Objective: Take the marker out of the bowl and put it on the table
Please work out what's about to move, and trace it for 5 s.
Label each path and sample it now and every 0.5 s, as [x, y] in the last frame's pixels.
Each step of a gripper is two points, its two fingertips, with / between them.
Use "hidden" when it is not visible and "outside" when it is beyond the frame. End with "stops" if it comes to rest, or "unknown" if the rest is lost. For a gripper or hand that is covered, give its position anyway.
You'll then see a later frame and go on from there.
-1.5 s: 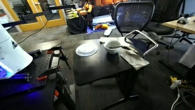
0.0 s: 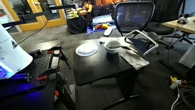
gripper: outside outside [92, 1]/outside [100, 14]/[103, 10] [103, 22]/[108, 18] [104, 22]/[108, 18] [102, 28]/[108, 24] [105, 35]/[111, 30] [108, 40]/[113, 36] [110, 44]/[114, 41] [112, 47]/[115, 44]

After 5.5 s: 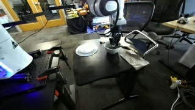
black marker: [115, 47] [117, 45] [119, 39] [119, 34] [112, 37] [105, 43] [99, 49] [98, 54] [100, 57] [102, 61] [102, 61]
gripper: [114, 49]/[117, 47] [116, 48]/[117, 47] [119, 42]/[119, 42] [119, 37]/[120, 36] [112, 40]/[113, 40] [104, 46]/[105, 45] [97, 52]/[99, 52] [97, 57]/[98, 57] [99, 59]/[102, 57] [98, 61]/[107, 56] [98, 59]/[109, 53]

